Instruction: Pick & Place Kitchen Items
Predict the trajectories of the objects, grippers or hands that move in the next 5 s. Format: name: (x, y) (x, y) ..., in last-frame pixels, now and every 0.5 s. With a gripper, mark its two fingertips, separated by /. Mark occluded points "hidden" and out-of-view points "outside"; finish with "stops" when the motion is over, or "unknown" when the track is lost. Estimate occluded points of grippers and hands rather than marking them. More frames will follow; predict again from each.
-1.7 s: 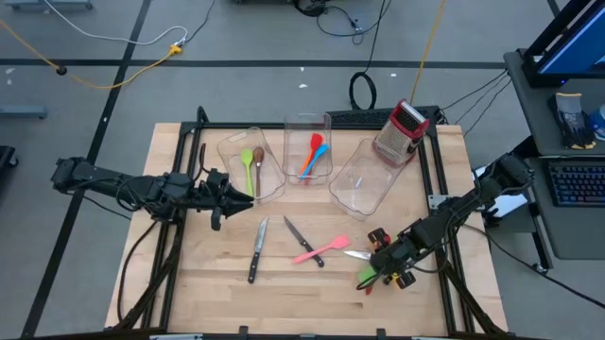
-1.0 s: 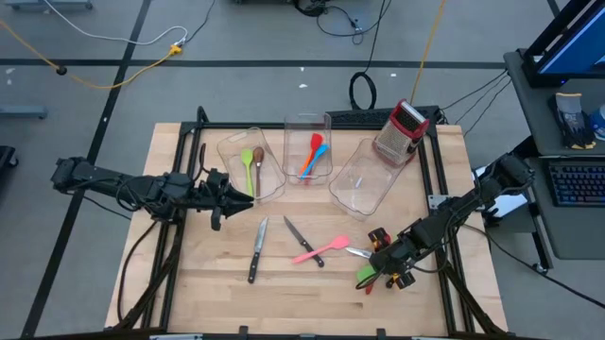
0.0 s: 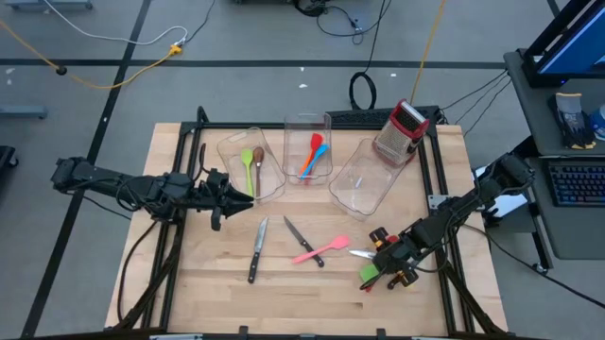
green spatula: (384, 262) (383, 262) (382, 263) (381, 263) (380, 264) (380, 264) (377, 266) (368, 269) (361, 263) (348, 252) (344, 237)
robot's right gripper: (383, 266)/(380, 261) (382, 267)/(379, 262) (380, 268)/(377, 263) (377, 271)/(374, 266) (377, 270)/(374, 266) (376, 269)/(374, 267) (374, 271)/(373, 268) (364, 274)/(363, 272) (354, 267)/(353, 264) (337, 255)/(337, 252) (322, 222)/(322, 220)

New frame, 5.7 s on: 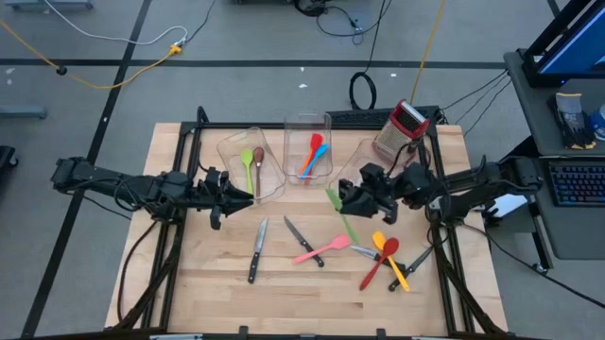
green spatula: (342, 214) (333, 199) (328, 150) (318, 135) (307, 131) (308, 137) (308, 142) (308, 147) (308, 148) (313, 149) (318, 150)
robot's left gripper: (255, 197)/(254, 202) (255, 192)/(255, 197) (253, 184)/(254, 188) (253, 179)/(255, 184) (253, 179)/(255, 184) (253, 179)/(255, 184) (253, 179)/(255, 184) (254, 180)/(255, 184) (254, 181)/(255, 186) (254, 183)/(255, 188) (253, 187)/(255, 192)
robot's right gripper: (339, 209)/(337, 208) (329, 194)/(327, 193) (324, 137)/(325, 136) (310, 115)/(312, 114) (304, 124)/(306, 123) (306, 130)/(308, 129) (308, 133)/(310, 132) (304, 142)/(306, 141) (303, 143)/(308, 141) (299, 145)/(305, 142) (293, 164)/(297, 157)

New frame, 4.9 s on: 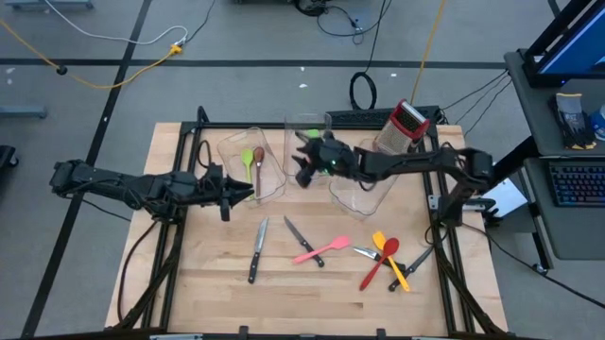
robot's left gripper: (254, 186)/(255, 191) (253, 190)/(254, 194) (265, 200)/(266, 205) (290, 215)/(292, 220) (315, 232)/(317, 238) (322, 246)/(325, 251) (325, 247)/(328, 252) (332, 247)/(335, 253) (329, 240)/(335, 255) (326, 243)/(332, 257) (324, 245)/(329, 258)
robot's right gripper: (293, 156)/(298, 150) (310, 203)/(313, 195) (333, 216)/(336, 208) (343, 221)/(344, 212) (370, 227)/(368, 219) (389, 229)/(385, 221) (398, 225)/(393, 217) stops

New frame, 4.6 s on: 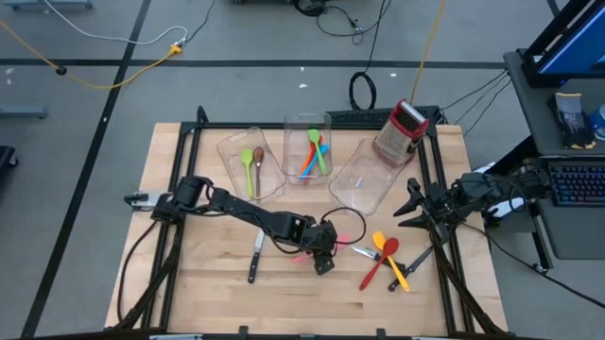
pink spatula: (323, 248) (323, 248) (322, 247) (322, 224) (322, 199) (321, 173) (310, 145) (310, 147) stops
robot's left gripper: (326, 244)/(331, 257) (323, 243)/(328, 256) (325, 244)/(326, 246) (327, 244)/(327, 244) (334, 229)/(335, 229) (331, 173)/(331, 173) (311, 142)/(312, 142) (310, 149)/(311, 149) (310, 143)/(311, 143) (311, 143)/(312, 143) (314, 150)/(314, 150)

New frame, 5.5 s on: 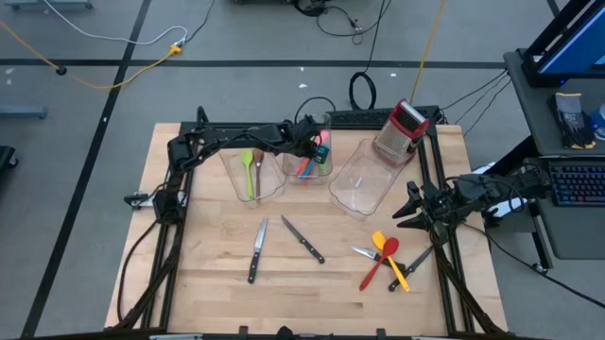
robot's left gripper: (313, 149)/(314, 150) (312, 151)/(320, 156) (317, 144)/(326, 149) (322, 163)/(330, 169) (320, 220)/(326, 229) (317, 233)/(324, 243) (313, 237)/(321, 246) (271, 233)/(282, 241) (266, 233)/(281, 244) (263, 238)/(279, 251) (255, 238)/(274, 248)

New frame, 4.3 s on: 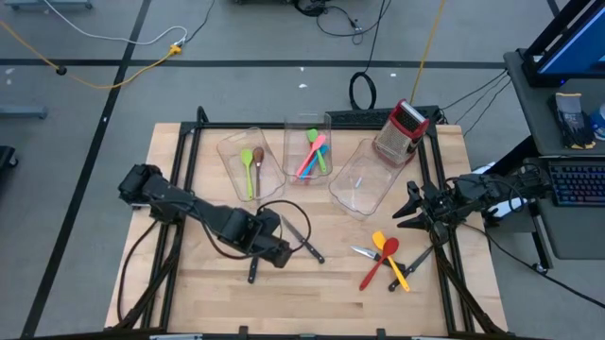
long black-handled knife: (257, 250) (257, 250) (257, 250) (257, 250) (257, 250) (258, 250) (257, 250) (262, 242) (300, 246) (316, 244) (316, 230)
robot's left gripper: (263, 236)/(281, 249) (263, 236)/(280, 249) (250, 249)/(267, 258) (242, 256)/(258, 266) (244, 257)/(260, 266) (244, 260)/(259, 268) (250, 261)/(253, 262) (257, 252)/(261, 253) (305, 253)/(306, 256) (316, 252)/(315, 256) (314, 242)/(315, 244)

